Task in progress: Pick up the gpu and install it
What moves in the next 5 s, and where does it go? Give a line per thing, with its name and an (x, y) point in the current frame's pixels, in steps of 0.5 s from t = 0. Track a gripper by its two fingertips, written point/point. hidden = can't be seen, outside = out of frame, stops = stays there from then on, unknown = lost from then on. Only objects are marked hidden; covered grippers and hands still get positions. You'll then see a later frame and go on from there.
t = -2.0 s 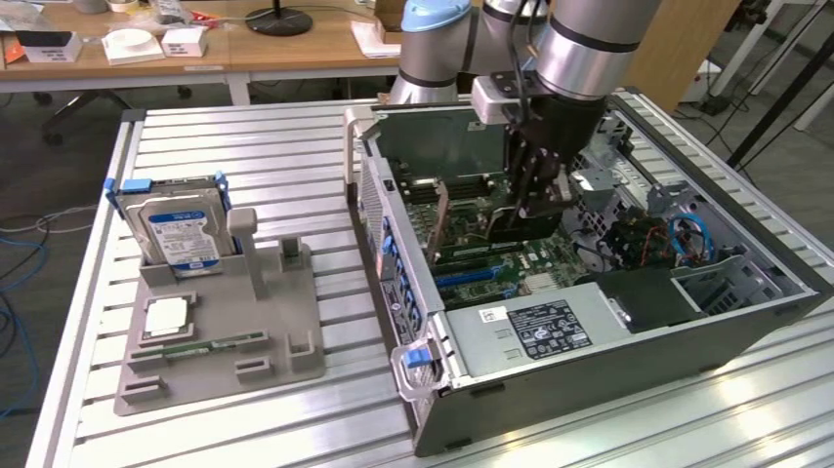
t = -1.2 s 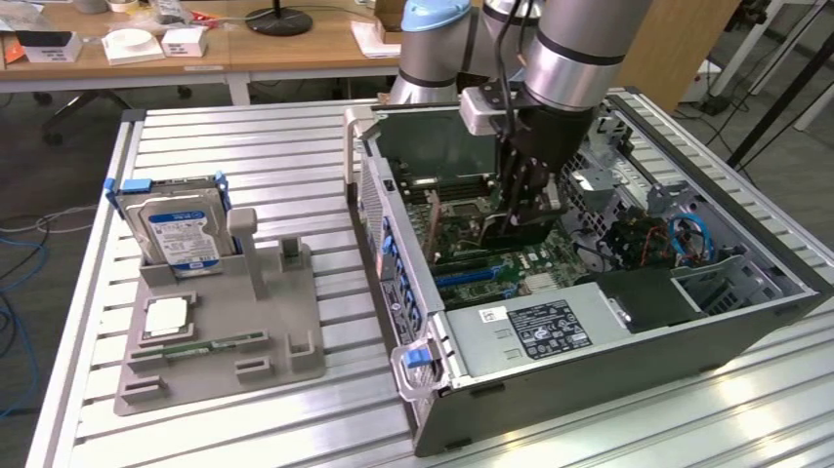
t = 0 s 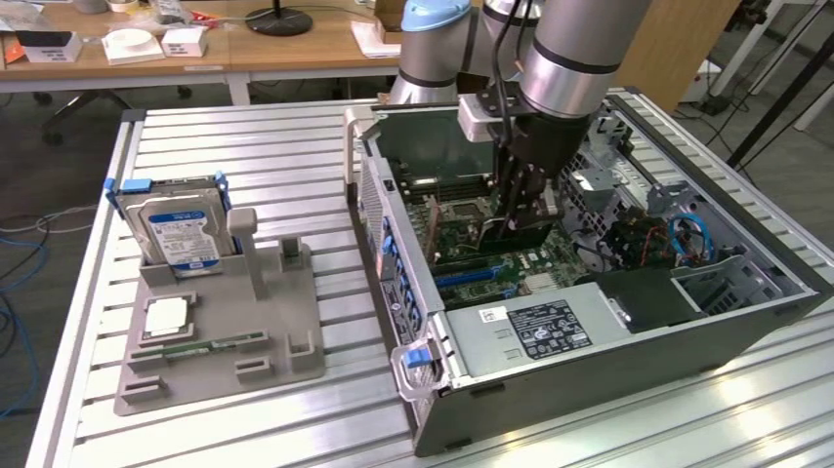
graphics card: (490, 238) (490, 238) (490, 239) (488, 241) (486, 244) (483, 246) (481, 249) (479, 251) (477, 252) stops
gripper: (501, 227)/(506, 237) (501, 228)/(506, 238) (501, 228)/(506, 238) (499, 231)/(504, 241) (497, 235)/(502, 245) (495, 237)/(499, 248) (489, 240)/(494, 251) (488, 242)/(492, 253) stops

